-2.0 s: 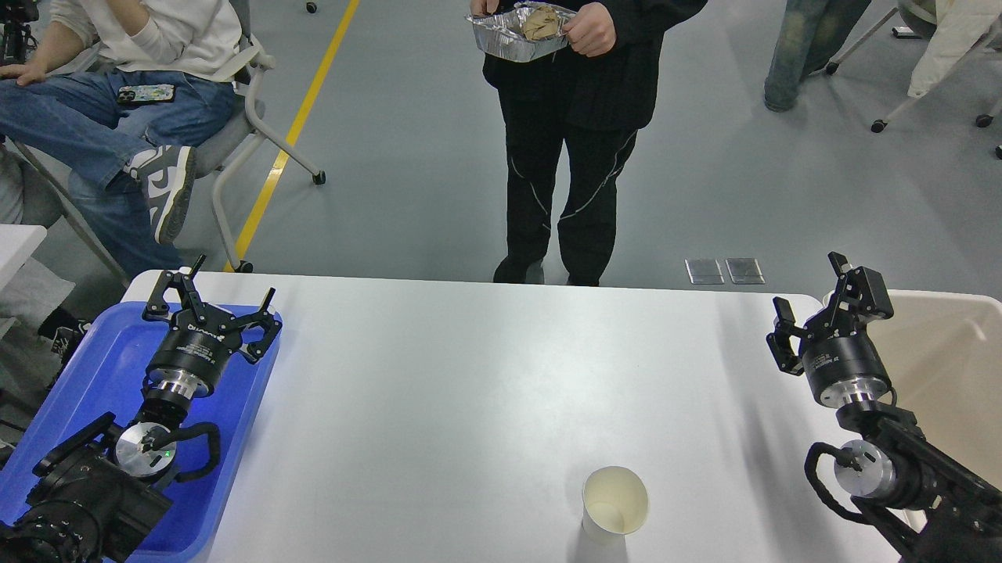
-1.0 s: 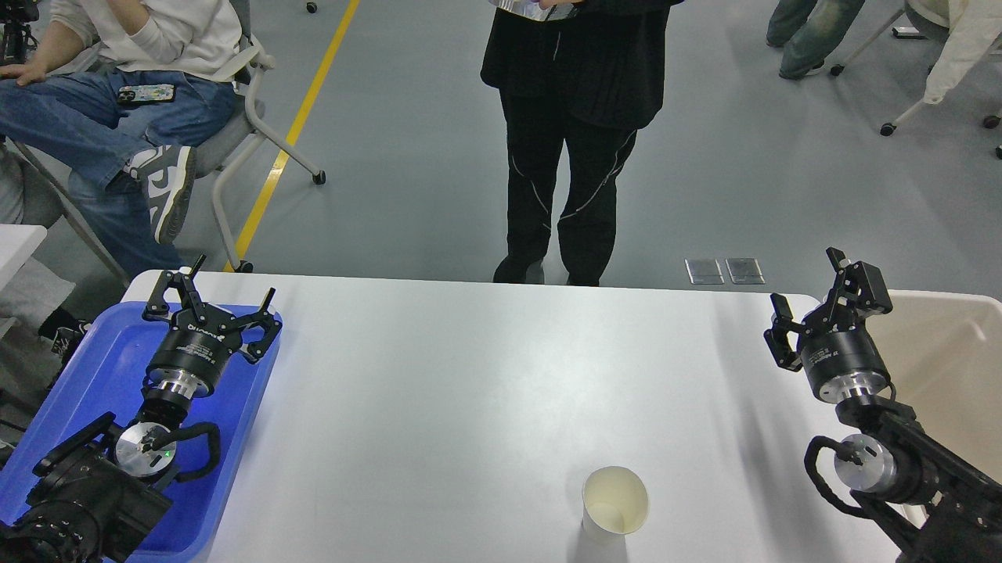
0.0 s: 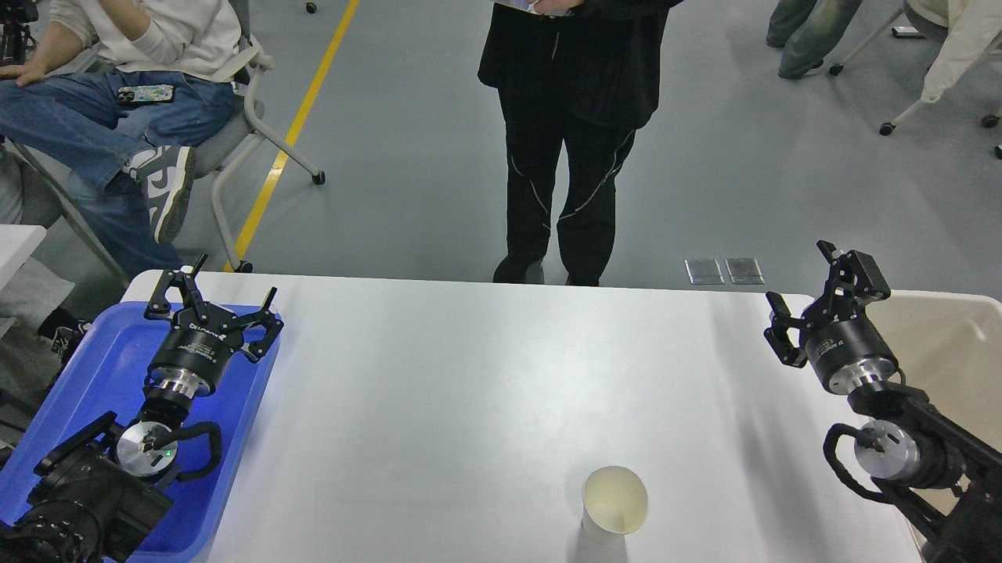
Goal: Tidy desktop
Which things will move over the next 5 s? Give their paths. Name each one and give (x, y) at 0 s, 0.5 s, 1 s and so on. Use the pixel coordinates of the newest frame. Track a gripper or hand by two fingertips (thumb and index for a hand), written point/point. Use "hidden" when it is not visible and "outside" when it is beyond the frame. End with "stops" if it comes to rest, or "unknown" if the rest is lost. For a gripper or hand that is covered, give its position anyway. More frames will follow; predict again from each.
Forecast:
white paper cup: (612, 510) (612, 510) (612, 510) (612, 510) (612, 510) (610, 506) (606, 496) (613, 475) (633, 388) (661, 335) (677, 313)
foil tray with crumpled brown paper: (521, 0) (521, 0) (518, 0) (520, 5) (527, 14) (529, 18) (527, 19) (526, 20) (537, 29) (573, 43) (602, 51)
hand of standing person on the left: outside outside (482, 3)/(476, 12) (485, 14)/(495, 30) outside outside outside outside outside (560, 17)/(535, 23) (549, 30)/(536, 35)
hand of standing person on the right: (531, 2)/(535, 9) (533, 0)/(538, 6) (525, 0)/(525, 8) (526, 3)/(525, 13) (539, 16)/(540, 27) (548, 18)/(551, 29) (555, 17)/(559, 28) (555, 18)/(558, 29) (571, 25)/(575, 35) (621, 35)/(625, 45) (658, 48)/(657, 60)
robot's right gripper: (825, 228)/(776, 275) (756, 210)/(755, 258) (654, 301)/(686, 311) (609, 397)/(645, 375) (600, 473)/(628, 428) (583, 474)/(603, 440) (588, 463)/(588, 463) (593, 453)/(593, 453) (610, 368)/(610, 368) (641, 299)/(641, 299) (656, 276)/(656, 276)

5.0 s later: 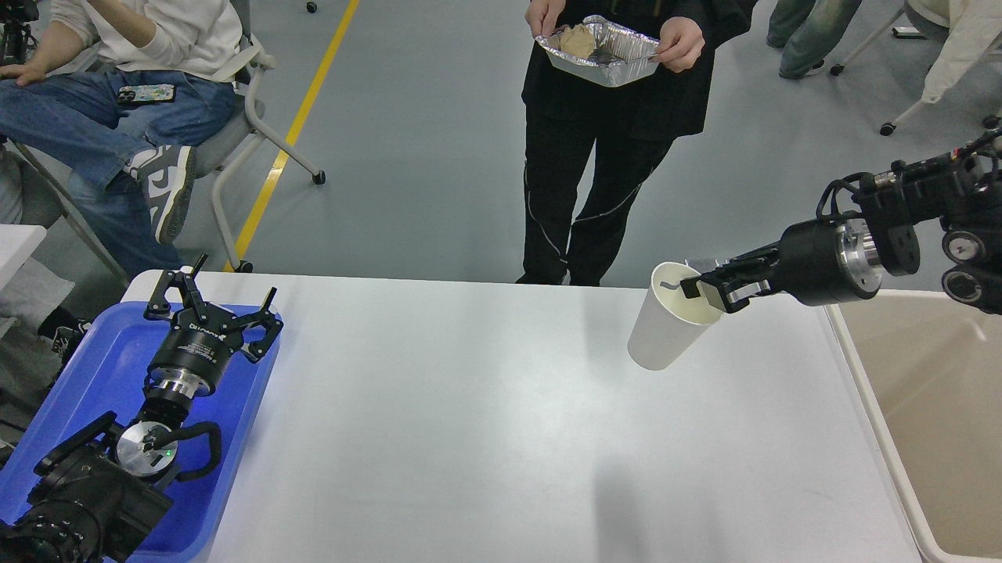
white paper cup: (673, 314) (752, 288) (877, 261) (977, 290) (988, 335) (999, 381) (998, 400) (997, 402) hidden hidden hidden
foil tray with crumpled brown paper: (601, 50) (615, 61) (604, 62) (593, 64) (562, 55) (531, 47) (522, 37) (600, 22) (629, 19) (609, 24) (603, 28)
hand of standing person on the left: (548, 30)/(535, 34) (560, 41)/(548, 51) (553, 55)/(536, 60) (546, 61)/(531, 77) (514, 49)/(503, 61) (482, 36)/(475, 46) (471, 32)/(470, 56) (549, 24)/(555, 57) (581, 20)/(587, 53) (559, 17)/(560, 52) (553, 20)/(551, 53)
hand of standing person on the right: (658, 47)/(656, 59) (676, 61)/(671, 72) (659, 67)/(660, 78) (645, 69)/(651, 78) (614, 52)/(619, 64) (582, 35)/(587, 51) (644, 49)/(650, 59) outside outside outside outside
robot's right gripper: (654, 277)/(654, 277) (728, 257)/(728, 257) (870, 227)/(870, 227) outside outside outside outside outside outside outside outside

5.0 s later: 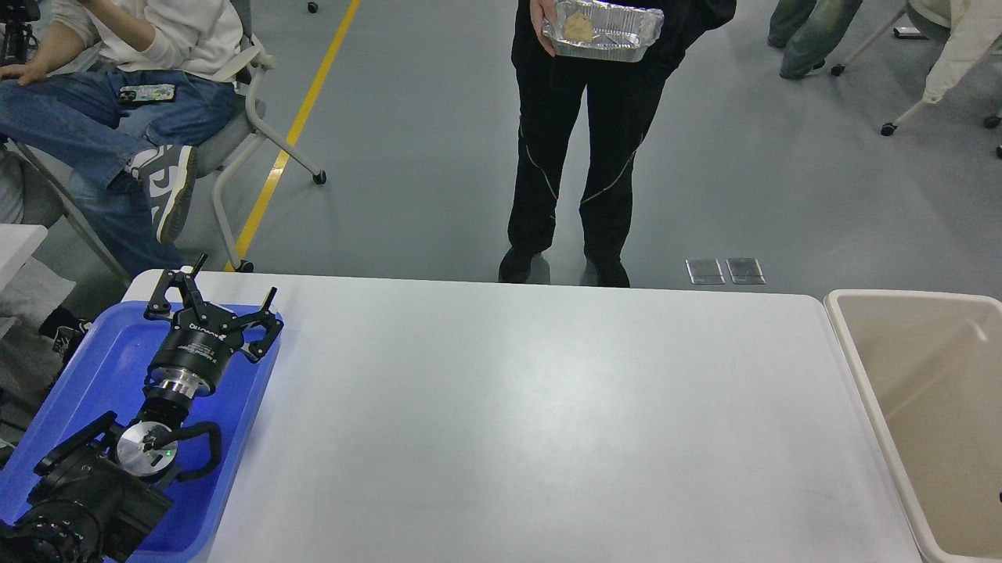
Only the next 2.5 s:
foil tray with crumpled brown paper: (603, 28) (600, 28) (590, 25) (582, 28) (595, 33) (592, 33)
hand of standing person on the left: (553, 20)/(551, 53) (550, 19)/(549, 53) (540, 16)/(538, 49) (533, 16)/(530, 50) (544, 25)/(544, 58) (535, 30)/(539, 61)
hand of standing person on the right: outside outside outside (716, 64)/(720, 81) (666, 89)/(663, 101) (694, 83)/(694, 97)
robot's right gripper: outside (991, 299)/(969, 355) (956, 235)/(900, 285) (893, 246)/(826, 282) (898, 242)/(825, 271) (876, 248)/(805, 275)

